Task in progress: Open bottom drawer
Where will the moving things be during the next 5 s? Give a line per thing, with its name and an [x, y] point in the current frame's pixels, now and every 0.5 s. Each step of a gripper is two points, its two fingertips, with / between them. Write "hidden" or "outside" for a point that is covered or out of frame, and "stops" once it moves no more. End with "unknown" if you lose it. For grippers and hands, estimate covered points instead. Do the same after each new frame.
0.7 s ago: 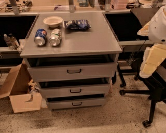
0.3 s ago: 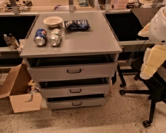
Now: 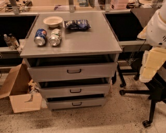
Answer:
white robot gripper with yellow fingers: [138, 37]/[144, 81] [122, 59]/[129, 102] [105, 83]/[109, 122] [106, 82]/[110, 121] [102, 85]/[107, 122] [96, 90]/[101, 123] [87, 95]/[92, 123] [86, 97]/[90, 123] [84, 99]/[87, 124] [86, 99]/[89, 123] [91, 98]/[93, 119]

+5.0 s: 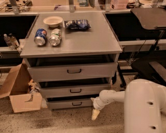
gray drawer with black handle: [77, 102] [77, 102] [77, 102] [77, 103] [77, 104] [77, 106] [77, 107] [77, 107] [77, 109] [78, 111] [78, 112]
white robot gripper with yellow fingers: [91, 98]/[93, 119] [93, 97]/[95, 117] [96, 96]/[97, 115] [94, 96]/[95, 113] [93, 100]/[94, 110] [92, 103]/[93, 110] [91, 102]/[93, 115] [91, 101]/[94, 119] [91, 105]/[94, 124] [91, 112]/[93, 125] [90, 116]/[91, 120]

